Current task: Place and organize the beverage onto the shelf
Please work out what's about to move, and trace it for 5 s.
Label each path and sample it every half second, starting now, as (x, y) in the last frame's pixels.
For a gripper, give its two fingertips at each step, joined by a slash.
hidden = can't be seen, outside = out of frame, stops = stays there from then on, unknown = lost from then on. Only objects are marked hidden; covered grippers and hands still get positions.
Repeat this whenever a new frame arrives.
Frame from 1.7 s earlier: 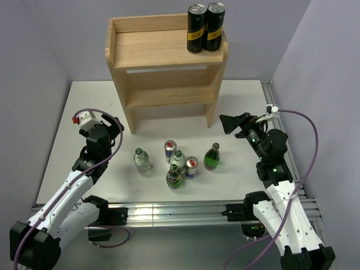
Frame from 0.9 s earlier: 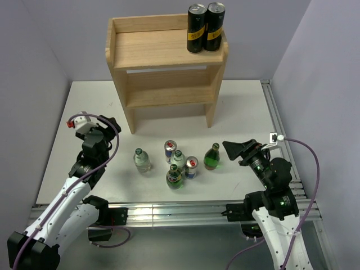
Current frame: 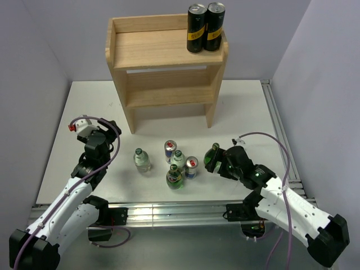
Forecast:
green glass bottle: (212, 157) (209, 150) (208, 148) (208, 148) (207, 147) (207, 144) (207, 139) (207, 136) (207, 133) (208, 119) (206, 97)
robot's right gripper: (206, 167)/(223, 172) (202, 156)/(218, 161) (193, 159)/(211, 159) (198, 157)/(216, 159) (199, 153)/(217, 156) (198, 144)/(216, 149) (201, 140)/(217, 146) (202, 137)/(214, 141) (202, 138)/(216, 142) (202, 128)/(217, 132) (191, 99)/(208, 102)

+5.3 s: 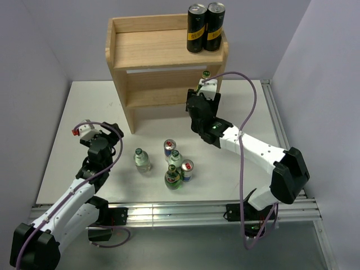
green glass bottle: (203, 88) (203, 84) (203, 80) stops
green glass bottle with yellow label: (173, 177) (173, 177) (173, 177) (173, 177) (173, 177) (173, 177) (173, 177) (173, 177) (171, 177) (167, 175) (165, 175)
robot's right gripper: (194, 98)/(211, 100) (194, 91)/(209, 94) (197, 84)/(212, 89) (198, 83)/(212, 88) (197, 81)/(212, 87) (193, 81)/(211, 88) (193, 90)/(212, 95) (188, 105)/(209, 109) (196, 143)/(217, 146) (179, 178)/(199, 177) (183, 180)/(203, 179)

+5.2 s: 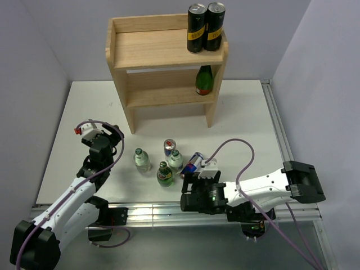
blue and silver can: (192, 165) (191, 168) hidden (195, 166) (195, 162) (187, 138) (160, 106) (137, 89) (132, 84) (137, 79) (142, 80)
robot's right gripper: (186, 178)/(205, 178) (182, 163)/(201, 166) (181, 167)/(199, 170) (189, 159)/(203, 163) (194, 162)/(205, 165) (185, 129)/(198, 130) (149, 94)/(162, 92) (128, 83)/(142, 79) (125, 77)/(138, 74) (131, 69)/(144, 67) (134, 73)/(147, 71)

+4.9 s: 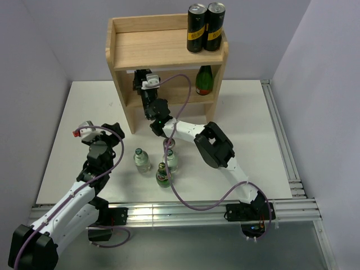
blue and silver can: (142, 79) (141, 83) (141, 86) (138, 88) (135, 85) stops
robot's left gripper: (104, 131)/(117, 123) (103, 131)/(116, 123) (102, 131)/(115, 122) (102, 131)/(115, 122) (102, 131)/(115, 122) (101, 130)/(114, 122) (100, 131)/(113, 122) (100, 132)/(113, 123) (99, 133)/(112, 123) (100, 130)/(114, 121) (109, 124)/(123, 118)
robot's right gripper: (134, 72)/(147, 70) (132, 80)/(145, 77) (133, 81)/(146, 79) (133, 92)/(145, 89) (129, 89)/(141, 86) (127, 87)/(144, 84) (126, 94)/(145, 89) (123, 100)/(143, 93) (129, 113)/(151, 104) (159, 130)/(182, 122) (197, 148)/(214, 144)

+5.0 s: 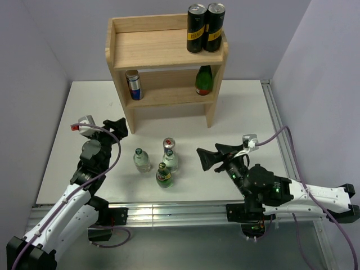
green glass bottle with yellow label: (164, 175) (164, 175) (162, 175) (159, 174) (159, 173) (159, 173) (159, 173) (159, 172) (160, 171) (167, 153) (177, 112)
robot's right gripper: (197, 148)/(214, 144) (173, 186)/(190, 178) (154, 197)/(169, 186) (148, 188)/(166, 179) (150, 180)/(168, 172) (148, 173)/(166, 167) (146, 172)/(164, 166) (148, 171)/(163, 166) (151, 172)/(166, 167) (152, 158)/(169, 152) (169, 108)/(187, 106)

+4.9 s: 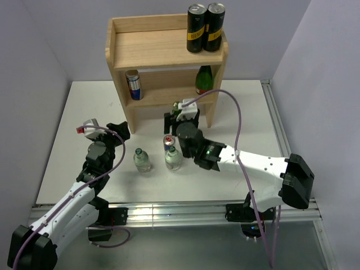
green glass bottle with yellow label: (177, 118) (178, 92) (179, 85) (182, 80) (187, 78) (188, 78) (188, 78) (190, 78) (192, 78) stops
robot's right gripper: (166, 117)/(184, 114) (169, 94)/(186, 92) (172, 86)/(188, 86) (176, 81)/(193, 82) (182, 76)/(198, 80) (183, 74)/(198, 78) (179, 75)/(198, 80) (183, 79)/(202, 83) (186, 79)/(206, 84) (181, 82)/(201, 84) (183, 84)/(203, 86)

